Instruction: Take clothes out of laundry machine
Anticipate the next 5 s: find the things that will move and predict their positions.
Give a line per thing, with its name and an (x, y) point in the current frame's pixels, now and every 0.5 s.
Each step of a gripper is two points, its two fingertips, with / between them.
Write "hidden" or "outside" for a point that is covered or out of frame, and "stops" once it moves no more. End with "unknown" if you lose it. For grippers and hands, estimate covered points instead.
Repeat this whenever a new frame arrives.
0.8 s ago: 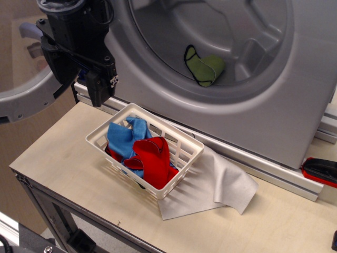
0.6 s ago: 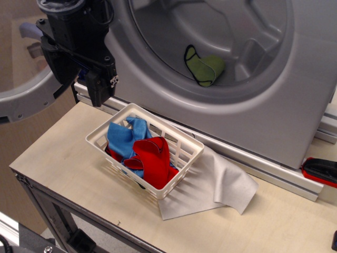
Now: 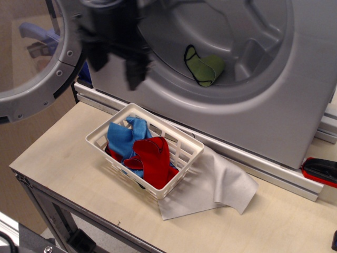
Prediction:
green cloth with black trim: (204, 66) (204, 66) (204, 66) (205, 67) (210, 63) (207, 66) (189, 72) (168, 89) (156, 117) (142, 134) (139, 151)
black robot gripper: (97, 70)/(133, 90) (139, 62)/(173, 79) (169, 58)/(202, 74) (177, 65)/(209, 80) (186, 64)/(213, 76) (192, 69)/(207, 76) (181, 76)/(187, 78) (160, 92)/(166, 95) (144, 119)/(151, 121) (128, 133)/(135, 137) (111, 129)/(135, 139)

